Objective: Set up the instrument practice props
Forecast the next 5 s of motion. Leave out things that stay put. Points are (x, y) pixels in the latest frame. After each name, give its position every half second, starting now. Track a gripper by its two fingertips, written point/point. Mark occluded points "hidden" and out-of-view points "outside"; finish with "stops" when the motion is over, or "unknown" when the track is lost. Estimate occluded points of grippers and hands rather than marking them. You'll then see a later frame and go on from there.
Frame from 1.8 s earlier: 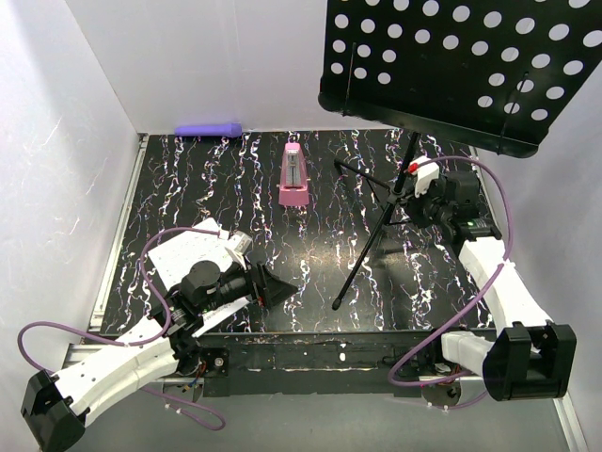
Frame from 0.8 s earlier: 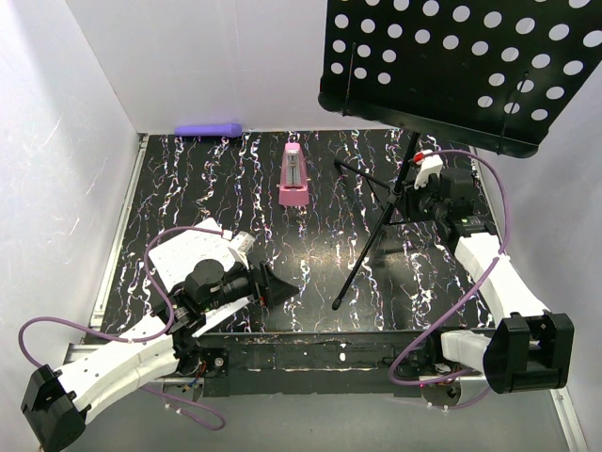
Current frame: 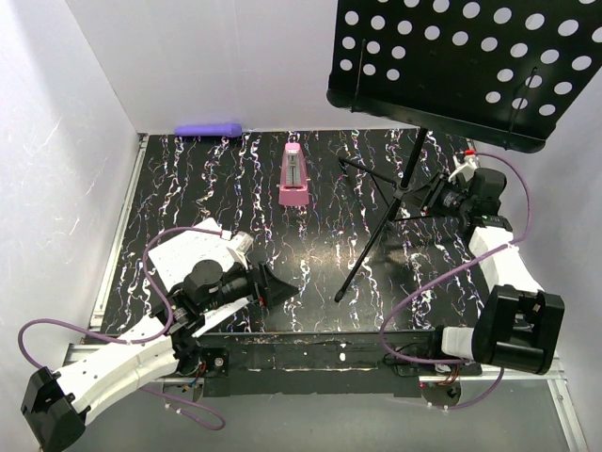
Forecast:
robot's right gripper: (404, 197)/(409, 199) (401, 193)/(404, 206) (401, 205)/(419, 206) (409, 202)/(426, 196) (403, 201)/(417, 199) (404, 199)/(412, 198) (405, 199)/(411, 199) (407, 195)/(408, 200) (407, 196)/(417, 203) (407, 206)/(428, 192) (404, 201)/(420, 189)

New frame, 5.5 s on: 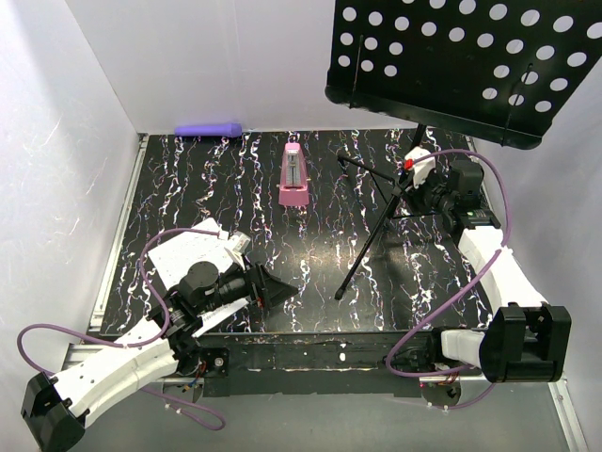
robot's right gripper: (403, 195)/(413, 186) (403, 193)/(412, 185) (406, 191)/(411, 189) (407, 190)/(410, 191) (405, 189)/(411, 200) (411, 198)/(430, 193) (407, 198)/(426, 189) (405, 194)/(413, 189) (405, 193)/(412, 190) (406, 190)/(409, 194) (403, 186)/(406, 200)

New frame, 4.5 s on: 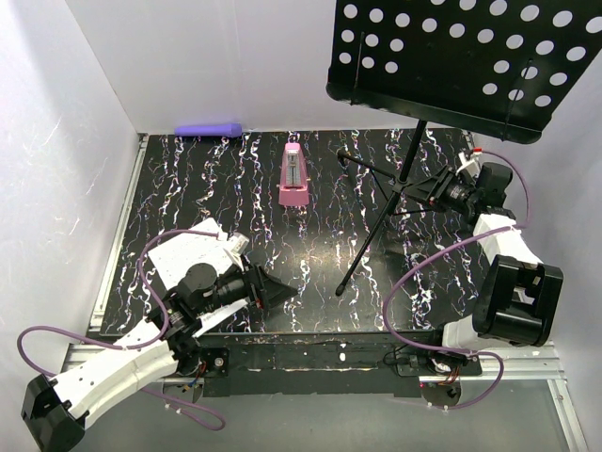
black music stand: (456, 72) (456, 72) (456, 72) (456, 72) (454, 72) (447, 74) (443, 75) stops
robot's left gripper: (281, 281)/(297, 290) (282, 283)/(300, 291) (300, 273)/(320, 282) (339, 267)/(361, 276) (352, 272)/(356, 273) (348, 280)/(352, 281) (333, 285)/(352, 290) (298, 264)/(323, 273) (242, 276)/(272, 265) (236, 276)/(264, 268) (245, 274)/(259, 270)
robot's right gripper: (406, 190)/(409, 194) (402, 187)/(406, 201) (419, 211)/(442, 205) (425, 223)/(447, 217) (425, 223)/(446, 218) (425, 225)/(445, 220) (421, 231)/(440, 225) stops

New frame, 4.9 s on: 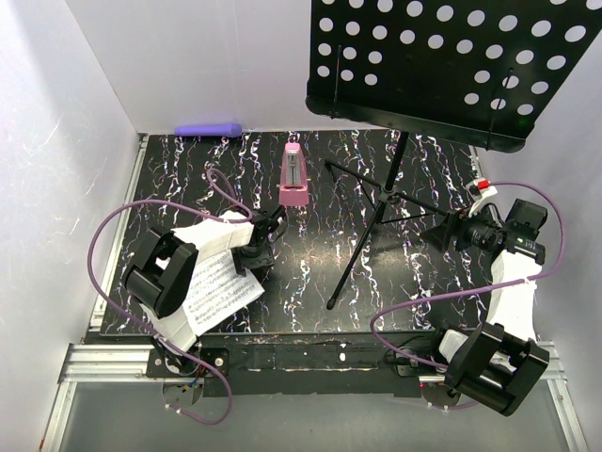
sheet music page: (205, 275) (205, 275) (207, 276) (211, 278) (228, 270) (246, 262) (264, 254) (270, 258) (275, 262) (281, 261) (287, 257)
sheet music page: hidden hidden (206, 276) (209, 277) (226, 272) (243, 267) (260, 262) (266, 262) (271, 262) stops
robot's left gripper: (243, 274)/(260, 270) (238, 279)/(260, 272) (245, 282)/(260, 275) (249, 281)/(254, 279) (253, 279)/(254, 278) (271, 268)/(272, 268) (293, 265)/(295, 265) (302, 274)/(305, 273) (304, 280)/(306, 280) (312, 277)/(313, 277) (315, 277)/(316, 277)
robot's right gripper: (421, 233)/(439, 225) (421, 232)/(439, 225) (421, 232)/(439, 225) (421, 232)/(439, 225) (421, 232)/(439, 225) (406, 242)/(420, 227) (367, 271)/(368, 250) (356, 281)/(355, 262) (354, 281)/(353, 264) (331, 267)/(341, 260) (310, 251)/(327, 248)

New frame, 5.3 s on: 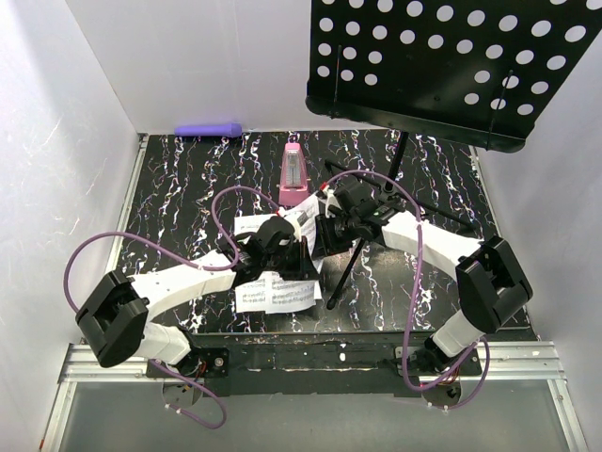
sheet music page: (291, 256) (309, 255) (348, 246) (365, 229) (416, 165) (469, 82) (463, 62) (452, 58) (446, 55) (432, 53) (423, 50)
robot's left gripper: (317, 276)/(319, 276) (284, 266)/(307, 273) (260, 253)/(282, 265) (290, 240)/(302, 265) (294, 188)/(308, 216) (302, 146)/(323, 161) (300, 133)/(320, 148) (319, 97)/(337, 106) (329, 89)/(340, 93) (338, 87)/(344, 89) (342, 85)/(344, 86)
robot's right gripper: (313, 257)/(318, 256) (322, 251)/(322, 251) (379, 253)/(379, 253) (403, 237)/(403, 237) (446, 144)/(446, 144) (486, 66)/(486, 66) (483, 91)/(483, 91) (478, 79)/(478, 79) (480, 70)/(480, 70) (463, 67)/(463, 67) (458, 64)/(458, 64)

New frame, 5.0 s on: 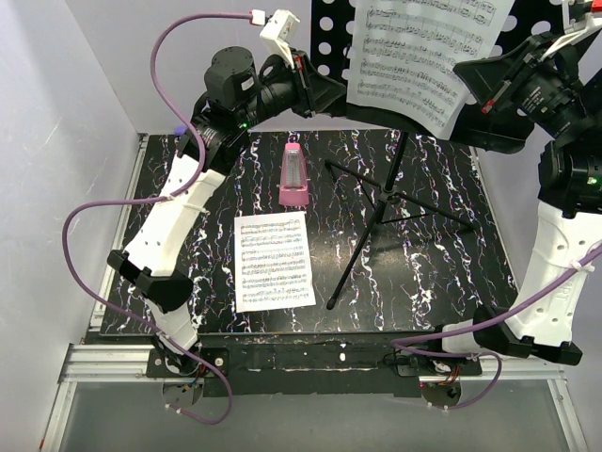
sheet music page: (422, 50) (403, 47) (391, 46) (379, 44) stops
robot's left gripper: (342, 85)/(344, 86) (342, 86)/(344, 86) (342, 86)/(344, 86) (343, 85)/(344, 86) (339, 86)/(349, 89) (310, 94)/(336, 102) (258, 158)/(289, 169) (249, 209)/(278, 218) (247, 220)/(276, 226) (235, 246)/(260, 238) (229, 279)/(254, 260)
robot's right gripper: (457, 64)/(457, 64) (436, 57)/(436, 57) (417, 55)/(417, 55) (417, 48)/(417, 48) (411, 51)/(415, 49) (419, 81)/(446, 64) (419, 163)/(449, 136) (404, 207)/(425, 179) (398, 225)/(416, 199) (384, 251)/(397, 232) (378, 264)/(389, 244)

